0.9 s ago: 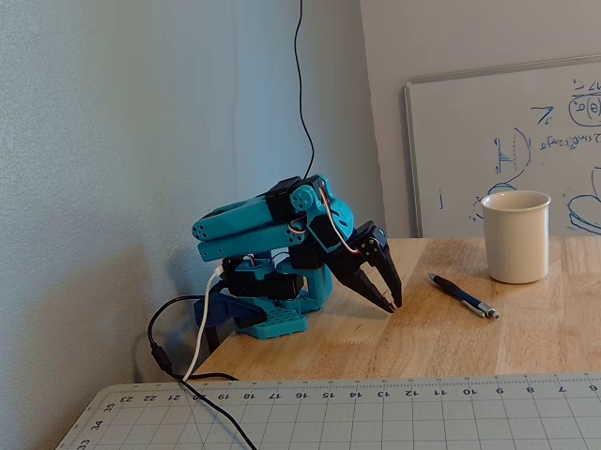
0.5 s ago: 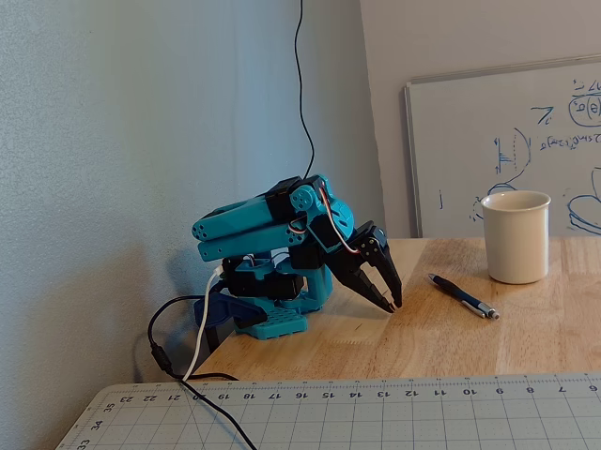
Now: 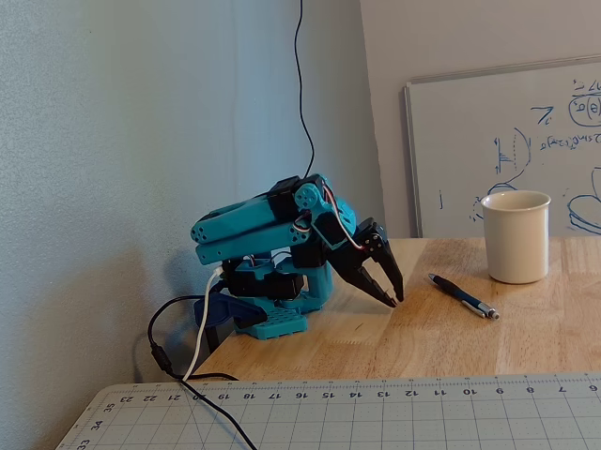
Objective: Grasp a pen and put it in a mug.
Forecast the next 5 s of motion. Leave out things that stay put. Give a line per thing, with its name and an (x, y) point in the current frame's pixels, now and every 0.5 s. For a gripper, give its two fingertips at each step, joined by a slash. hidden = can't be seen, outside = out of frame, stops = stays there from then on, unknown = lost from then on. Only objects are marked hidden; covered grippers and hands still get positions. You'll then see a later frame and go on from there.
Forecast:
blue and silver pen: (464, 296) (464, 296) (464, 296) (464, 296) (464, 296) (450, 301) (490, 277) (506, 223) (519, 150) (521, 135) (516, 179)
black robot gripper: (394, 307)/(402, 301) (386, 283)/(424, 266) (413, 278)/(445, 270) (430, 287)/(460, 282) (437, 296)/(467, 292) (439, 300)/(451, 295) (475, 281)/(486, 273) (502, 232)/(503, 226) (523, 157)/(520, 153) (528, 142)/(525, 140) (522, 168)/(519, 165)

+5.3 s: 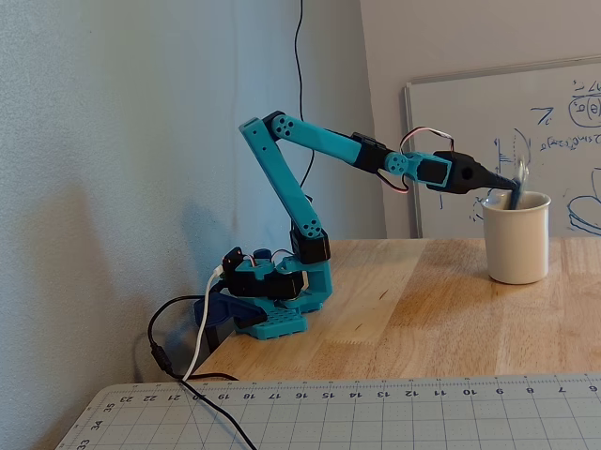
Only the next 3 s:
blue and silver pen: (513, 213) (519, 223) stops
black robot gripper: (517, 187)/(515, 183) (517, 158)/(512, 151) (495, 164)/(494, 116) (452, 222)/(453, 193) (410, 281)/(413, 271) (398, 298)/(402, 292) (395, 305)/(399, 300)

